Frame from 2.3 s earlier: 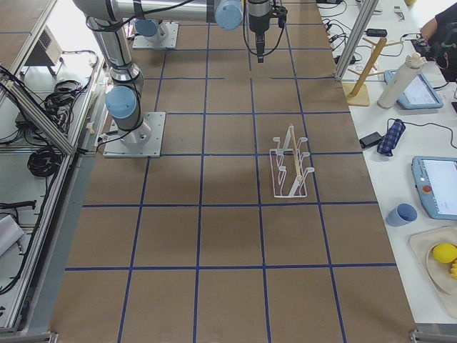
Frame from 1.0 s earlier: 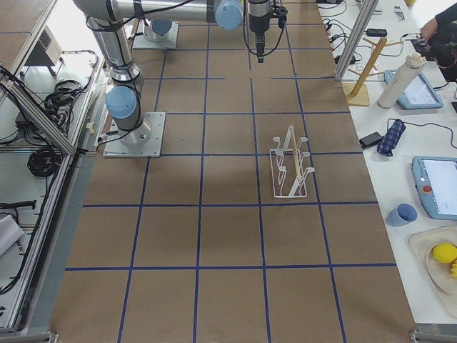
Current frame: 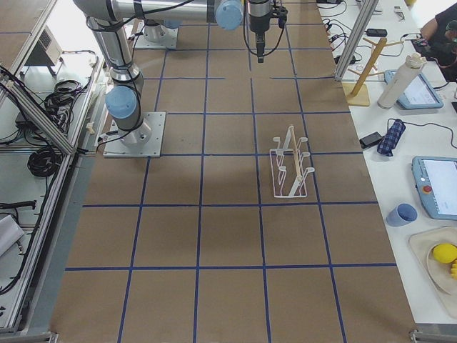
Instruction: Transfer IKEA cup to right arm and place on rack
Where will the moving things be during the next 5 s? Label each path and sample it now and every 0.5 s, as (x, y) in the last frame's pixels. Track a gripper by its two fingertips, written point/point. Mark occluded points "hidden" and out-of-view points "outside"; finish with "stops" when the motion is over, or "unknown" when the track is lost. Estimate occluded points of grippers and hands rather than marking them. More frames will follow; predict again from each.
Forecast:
robot's left gripper: outside outside outside outside outside outside outside outside outside (241, 3)/(241, 2) (248, 8)/(248, 7)
robot's right gripper: (260, 50)/(260, 64) (260, 50)/(260, 64) (260, 50)/(261, 64) (260, 51)/(261, 64) (261, 50)/(261, 64) (262, 46)/(262, 60) (269, 39)/(266, 58) (269, 32)/(262, 54) (259, 21)/(247, 42) (255, 12)/(238, 30) (255, 4)/(236, 19)

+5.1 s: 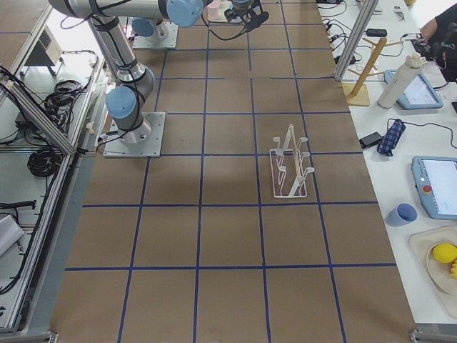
robot's left gripper: (248, 8)/(248, 7) (243, 7)/(243, 7) (242, 8)/(242, 7) (242, 8)/(242, 8) (241, 8)/(241, 7) (241, 8)/(241, 7) (241, 8)/(241, 7) (241, 9)/(241, 4) (244, 10)/outside (239, 3)/outside (237, 7)/outside
robot's right gripper: (256, 3)/(236, 17) (258, 2)/(236, 12) (254, 1)/(233, 11) (253, 1)/(233, 12) outside/(233, 11) (255, 1)/(237, 12) (255, 3)/(240, 11) (255, 3)/(241, 11) (256, 3)/(242, 11) (262, 11)/(249, 21) (265, 33)/(254, 44)

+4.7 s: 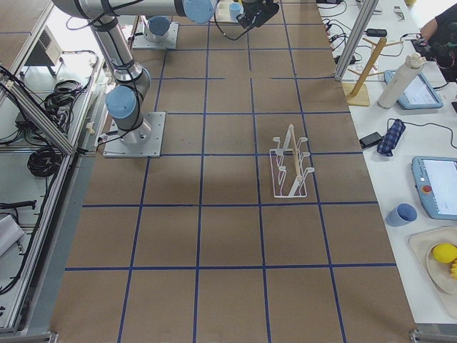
light blue cup: hidden (251, 61) (257, 75) (266, 95) (272, 109) (279, 123) (283, 130) (284, 131) (280, 140) stops
robot's left gripper: (237, 3)/outside (238, 9)/outside (239, 9)/(241, 10) outside outside stops
robot's right gripper: (264, 18)/(251, 28) (264, 44)/(254, 55) (267, 74)/(261, 84) (278, 88)/(276, 97) (286, 102)/(287, 112) (291, 115)/(293, 126) (291, 119)/(293, 131) (292, 121)/(294, 133) (291, 117)/(295, 133) (283, 102)/(287, 119) (274, 81)/(278, 98)

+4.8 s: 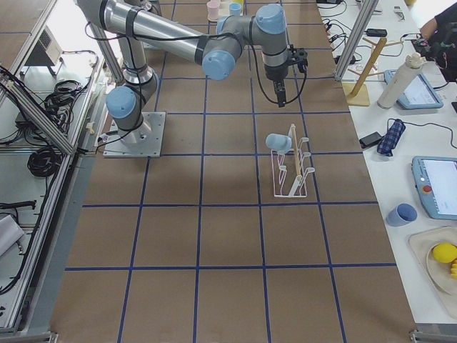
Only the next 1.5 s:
robot's right gripper: (278, 89)/(282, 106) (268, 70)/(270, 86) (255, 53)/(255, 68) (249, 46)/(250, 60)

